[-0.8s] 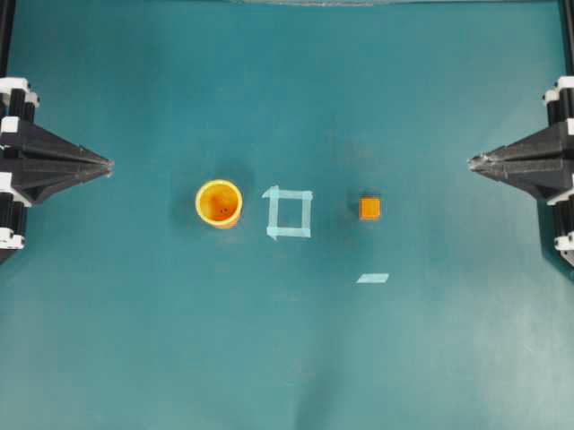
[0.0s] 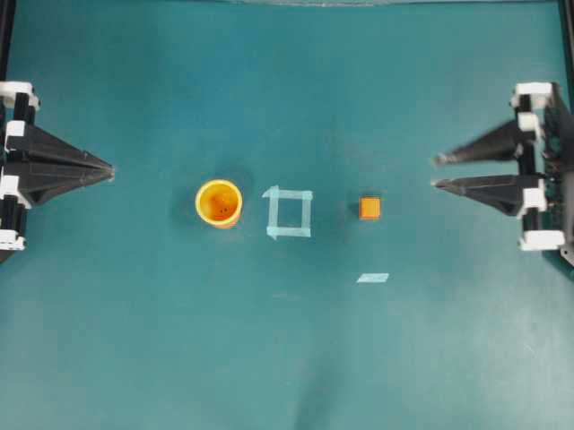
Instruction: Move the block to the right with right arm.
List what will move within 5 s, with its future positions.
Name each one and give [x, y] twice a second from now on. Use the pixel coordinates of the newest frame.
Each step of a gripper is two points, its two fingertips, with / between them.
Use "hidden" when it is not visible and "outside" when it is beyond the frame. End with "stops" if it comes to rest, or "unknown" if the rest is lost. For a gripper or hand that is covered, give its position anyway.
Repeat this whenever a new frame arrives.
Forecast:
orange block: [370, 209] [370, 209] [370, 209] [370, 209] [370, 210] [380, 207] [412, 202] [454, 199] [493, 198] [525, 200] [558, 202]
robot's right gripper: [444, 201]/[440, 146] [378, 196]/[381, 136] [350, 225]/[350, 170] [366, 235]/[366, 183] [369, 232]/[369, 189] [373, 226]/[374, 186] [412, 222]/[412, 181] [454, 220]/[454, 177] [502, 218]/[501, 173] [539, 218]/[537, 173] outside/[572, 175]

